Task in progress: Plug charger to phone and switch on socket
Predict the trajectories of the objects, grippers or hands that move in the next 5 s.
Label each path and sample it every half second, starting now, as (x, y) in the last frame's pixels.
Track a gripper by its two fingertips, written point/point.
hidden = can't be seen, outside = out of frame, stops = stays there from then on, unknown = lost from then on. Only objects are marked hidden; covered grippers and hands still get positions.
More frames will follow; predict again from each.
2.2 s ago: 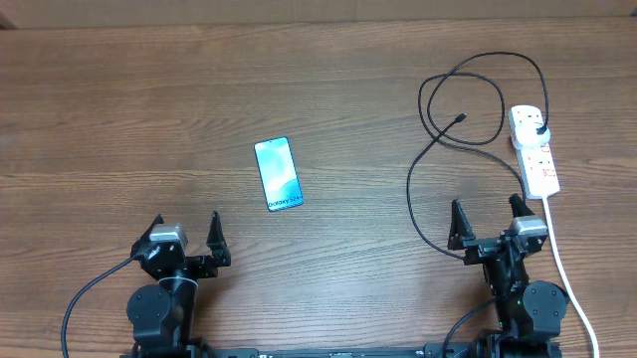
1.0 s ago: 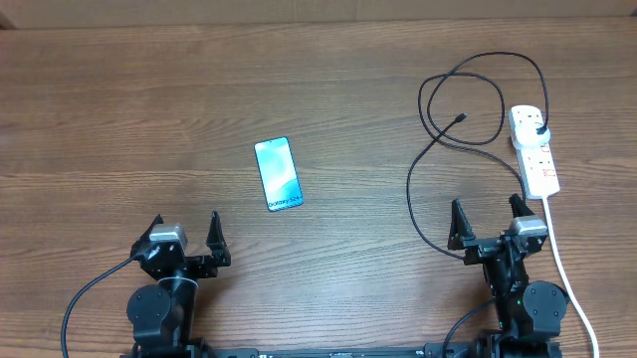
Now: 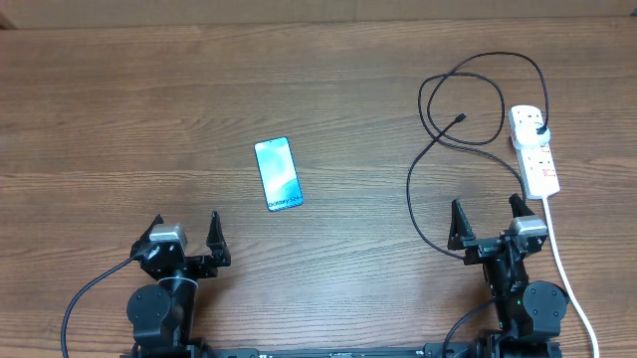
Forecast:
robot's left gripper: (162, 220)/(215, 215) (162, 220)/(215, 215) (162, 220)/(215, 215) (159, 218)/(212, 213) (159, 198)/(213, 192) (169, 174)/(222, 168) (246, 167)/(294, 171) (241, 185)/(288, 171) (245, 168)/(292, 153) (243, 176)/(290, 161) (243, 176)/(290, 160)

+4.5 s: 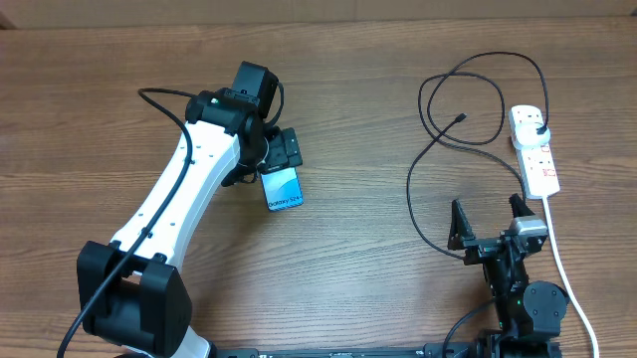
robot's left gripper: (243, 176)/(290, 161) (243, 176)/(290, 160) (244, 180)/(290, 161) (247, 181)/(292, 161) (253, 162)/(299, 142) (253, 174)/(298, 155) (253, 173)/(298, 154) (255, 180)/(298, 161) stops

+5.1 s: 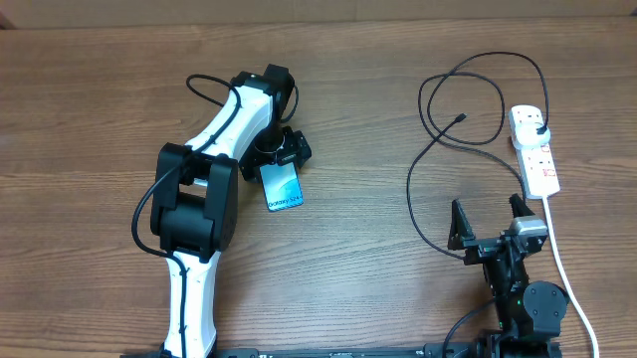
blue-screen Galaxy smartphone: (279, 174) (278, 174) (280, 164) (281, 159) (282, 154) (282, 154) (282, 154) (280, 155) (279, 156) (278, 158) (284, 162)
robot's left gripper: (258, 181)/(299, 165) (260, 181)/(295, 171) (264, 168)/(296, 159) (264, 161)/(299, 152) (263, 161)/(304, 150) (261, 164)/(303, 154) (261, 164)/(299, 155) (261, 164)/(299, 155) (264, 165)/(296, 158) (263, 172)/(296, 164) (268, 169)/(301, 161)

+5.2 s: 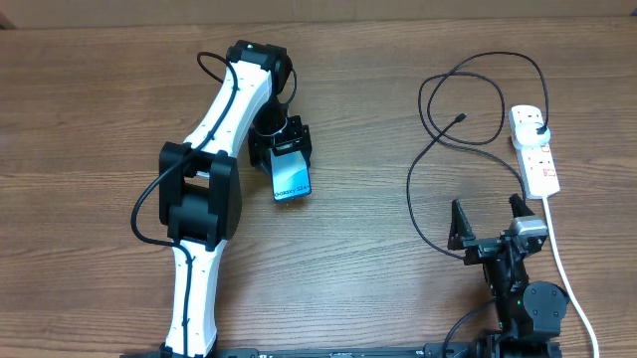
blue-screen Galaxy smartphone: (288, 166) (295, 169) (297, 170) (298, 170) (298, 170) (300, 170) (300, 170) (300, 170) (301, 170) (306, 169) (313, 168)
robot's left gripper: (276, 175)/(308, 165) (284, 179)/(316, 167) (286, 180)/(318, 168) (286, 180)/(318, 167) (287, 180)/(319, 167) (289, 180)/(320, 167) (289, 180)/(320, 166) (289, 180)/(320, 166) (291, 180)/(322, 166) (296, 179)/(327, 164) (302, 179)/(332, 161)
robot's right gripper: (458, 201)/(512, 196) (458, 201)/(511, 196) (458, 201)/(512, 195) (437, 212)/(461, 205) (437, 212)/(453, 220) (440, 177)/(465, 199) (417, 150)/(441, 176) (364, 191)/(400, 218) (347, 182)/(382, 210) (310, 185)/(347, 209) (300, 169)/(319, 182)

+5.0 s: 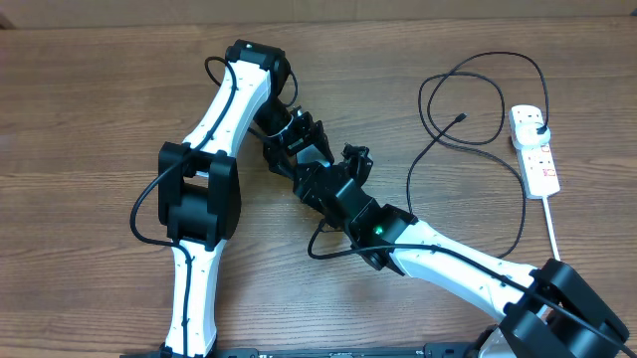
blue-screen Galaxy smartphone: (313, 168) (314, 168) (314, 171) (315, 174) (316, 177) (317, 181) stops
robot's left gripper: (302, 179)/(332, 161) (301, 178)/(331, 160) (301, 177)/(330, 159) (300, 177)/(329, 159) (300, 177)/(329, 159) (306, 176)/(331, 160) (294, 176)/(326, 159) (291, 171)/(333, 155) (304, 177)/(341, 156) (294, 193)/(332, 173) (304, 186)/(337, 171)
robot's right gripper: (300, 169)/(319, 182) (301, 165)/(316, 176) (305, 164)/(316, 172) (305, 163)/(316, 171) (306, 163)/(316, 171) (304, 161)/(314, 168) (317, 167)/(334, 176) (378, 156)/(413, 185) (404, 181)/(437, 215) stops

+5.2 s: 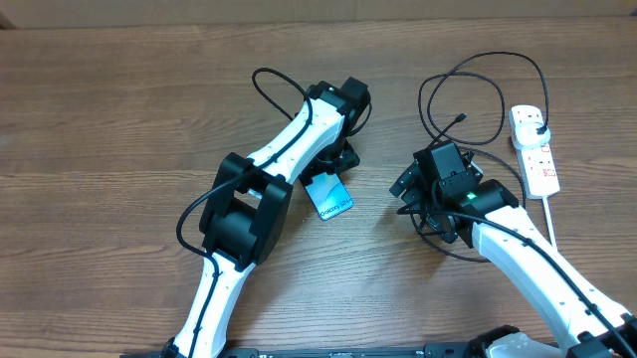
blue-screen Galaxy smartphone: (322, 183) (316, 186) (319, 187) (311, 178) (301, 167) (289, 163) (290, 163) (290, 167) (287, 168) (289, 159) (291, 154)
robot's left gripper: (306, 182)/(337, 169) (287, 184)/(327, 170) (297, 186)/(336, 171) (307, 185)/(336, 173) (279, 169)/(310, 151) (270, 168)/(307, 149) (274, 167)/(302, 152) (273, 172)/(300, 157) (271, 173)/(298, 157) (271, 158)/(299, 141) (276, 157)/(304, 139)
robot's right gripper: (403, 186)/(439, 217) (415, 193)/(454, 223) (490, 189)/(524, 230) (498, 189)/(533, 229) (489, 190)/(523, 228) (479, 189)/(513, 227) (474, 191)/(508, 229) (463, 179)/(494, 216) (437, 188)/(467, 223) (418, 184)/(450, 217) (350, 184)/(375, 203)

